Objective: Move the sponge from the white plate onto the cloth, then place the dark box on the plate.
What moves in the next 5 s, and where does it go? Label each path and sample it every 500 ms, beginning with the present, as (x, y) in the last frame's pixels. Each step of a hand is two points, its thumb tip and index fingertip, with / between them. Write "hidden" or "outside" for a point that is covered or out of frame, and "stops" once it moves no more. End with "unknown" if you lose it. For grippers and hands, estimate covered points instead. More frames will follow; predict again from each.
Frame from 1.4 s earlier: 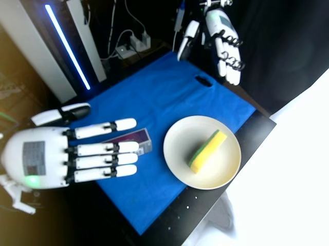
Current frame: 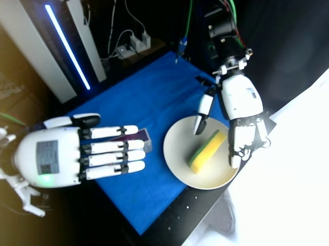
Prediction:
yellow and green sponge: (208, 151) (207, 140) (206, 130) (205, 119) (184, 101) (168, 87) stops
dark purple box: (125, 147) (125, 147) (125, 147) (125, 147) (125, 147) (125, 147) (125, 147) (125, 147) (125, 147) (125, 147) (124, 131)
left robot hand: (99, 118)/(137, 129) (100, 117)/(138, 128) (101, 115)/(138, 127) (101, 113)/(139, 126) (100, 110)/(138, 122) (100, 107)/(138, 118) (97, 101)/(141, 111) (101, 108)/(148, 122) (107, 121)/(151, 139) (113, 133)/(150, 150) (111, 130)/(137, 138)
right robot hand: (196, 133)/(234, 166) (199, 124)/(230, 148) (202, 114)/(225, 130) (204, 104)/(220, 112) (184, 87)/(193, 96) (169, 74)/(173, 87) (162, 69)/(179, 91) (151, 61)/(177, 84) (147, 58)/(173, 83) (147, 58)/(174, 84) (148, 60)/(173, 85)

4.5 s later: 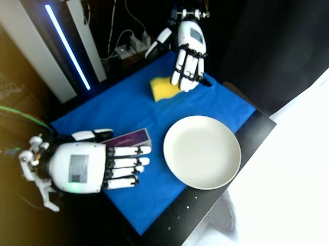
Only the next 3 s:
dark purple box: (125, 147) (124, 131) (167, 127) (189, 145) (202, 152) (205, 153) (205, 153)
left robot hand: (113, 133)/(150, 150) (111, 130)/(137, 138) (153, 125)/(188, 130) (185, 140)/(218, 151) (190, 138)/(236, 148) (177, 113)/(241, 127) (114, 88)/(167, 99)
right robot hand: (147, 58)/(174, 84) (148, 60)/(173, 85) (148, 60)/(172, 86) (147, 61)/(170, 87) (148, 61)/(170, 88) (149, 59)/(173, 86) (152, 51)/(186, 72)

